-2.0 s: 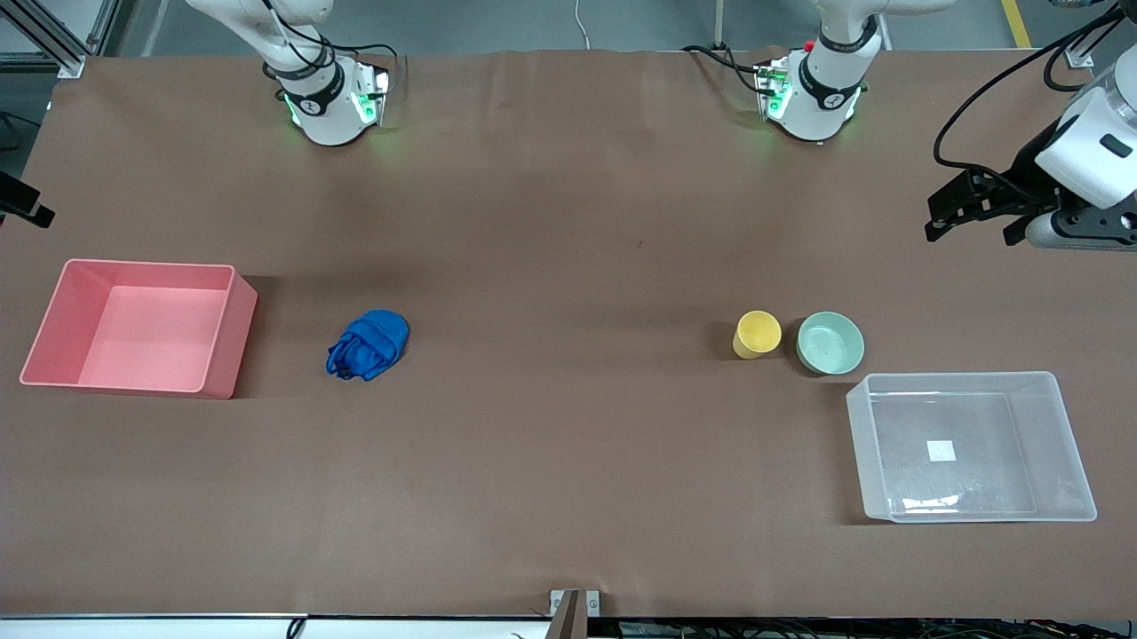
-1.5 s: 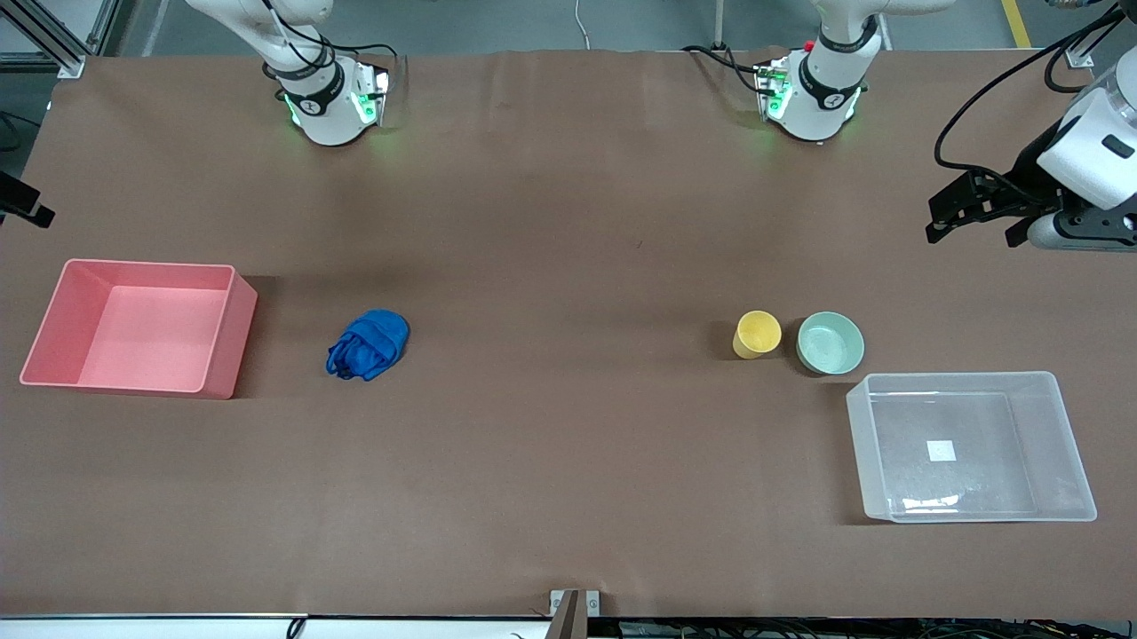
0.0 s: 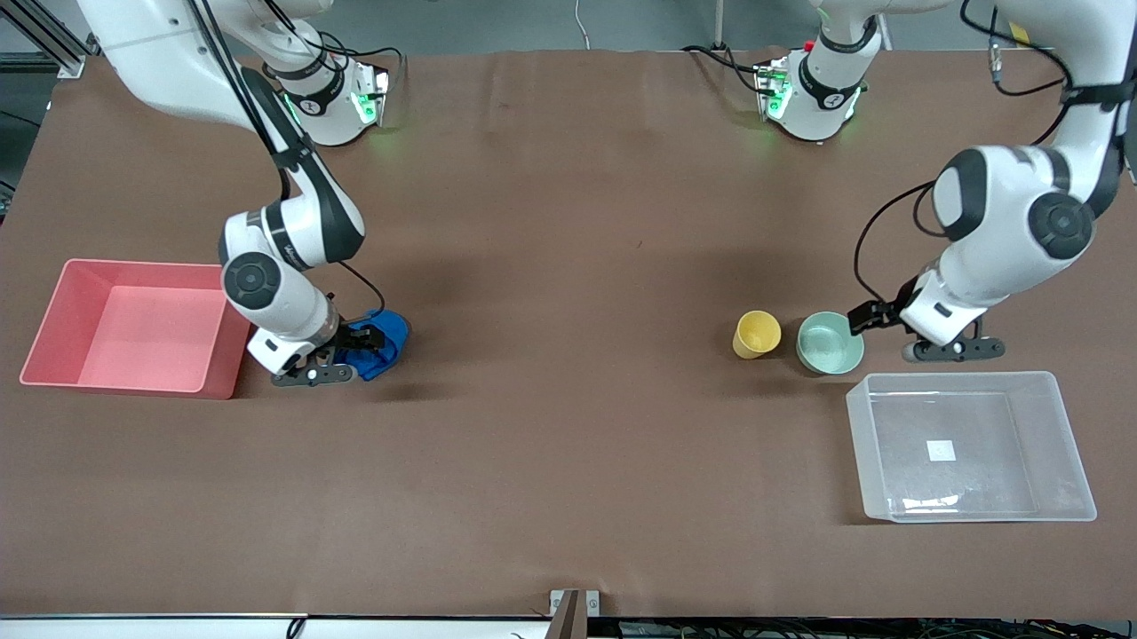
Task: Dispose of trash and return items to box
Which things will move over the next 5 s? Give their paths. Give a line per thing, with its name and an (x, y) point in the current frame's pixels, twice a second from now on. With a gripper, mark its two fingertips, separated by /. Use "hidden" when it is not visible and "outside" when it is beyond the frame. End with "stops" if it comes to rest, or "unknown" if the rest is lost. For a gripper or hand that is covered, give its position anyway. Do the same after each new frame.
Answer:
blue cloth: (368, 344) (368, 344) (368, 344) (354, 342) (254, 325) (118, 308) (167, 331) (181, 337) stops
green bowl: (830, 343) (830, 343) (829, 344) (826, 348) (829, 353) (868, 369) (916, 414) (931, 434) (916, 440) stops
robot's left gripper: (854, 331)/(904, 329) (845, 347)/(890, 345) (837, 352)/(866, 350) (847, 352)/(851, 352) (851, 354)/(853, 354) (900, 371)/(902, 371) (950, 423)/(952, 423) (969, 447)/(971, 447) (944, 446)/(948, 447) (939, 450)/(976, 455) (943, 416)/(990, 423)
robot's right gripper: (325, 353)/(373, 349) (330, 358)/(377, 353) (345, 360)/(374, 357) (342, 355)/(353, 355) (222, 337)/(235, 336) (89, 325)/(100, 323) (146, 342)/(164, 340) (106, 334)/(158, 331) (59, 294)/(118, 306) (11, 228)/(77, 241) outside/(64, 219)

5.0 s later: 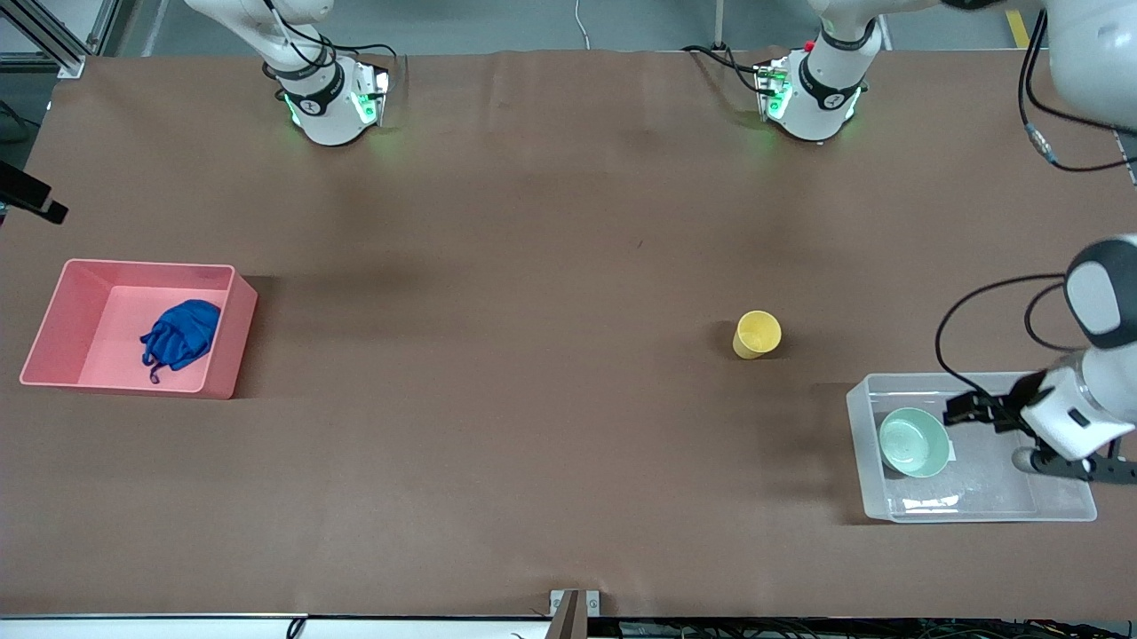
yellow cup: (757, 334) (757, 334) (757, 334) (757, 336) (757, 342) (796, 354) (875, 387) (939, 432) (946, 442) (935, 440) (925, 440)
robot's left gripper: (945, 420)/(992, 426) (855, 351)/(901, 357) (788, 338)/(829, 343) (751, 337)/(788, 343) (760, 345)/(770, 346) (805, 362)/(807, 362) (898, 391)/(900, 391) (974, 447)/(975, 447) (966, 452)/(967, 452) (944, 446)/(946, 446) (941, 450)/(962, 454)

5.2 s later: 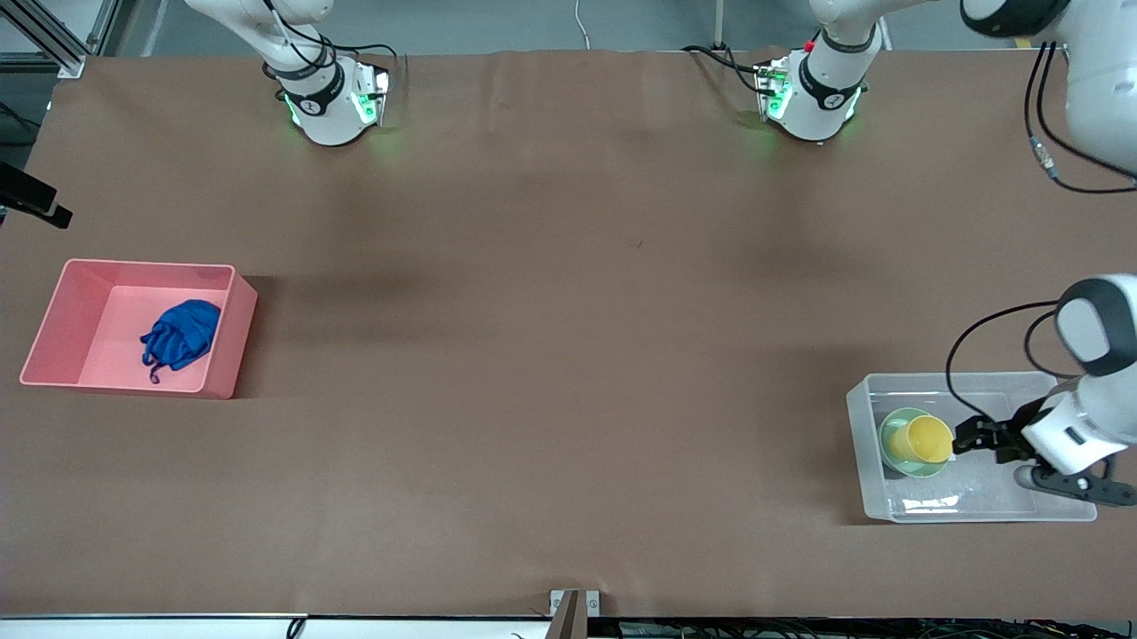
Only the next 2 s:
robot's left gripper: (956, 449)/(994, 457) (944, 382)/(1009, 394) (954, 290)/(1033, 302) (964, 249)/(1048, 261) (975, 229)/(1059, 236)

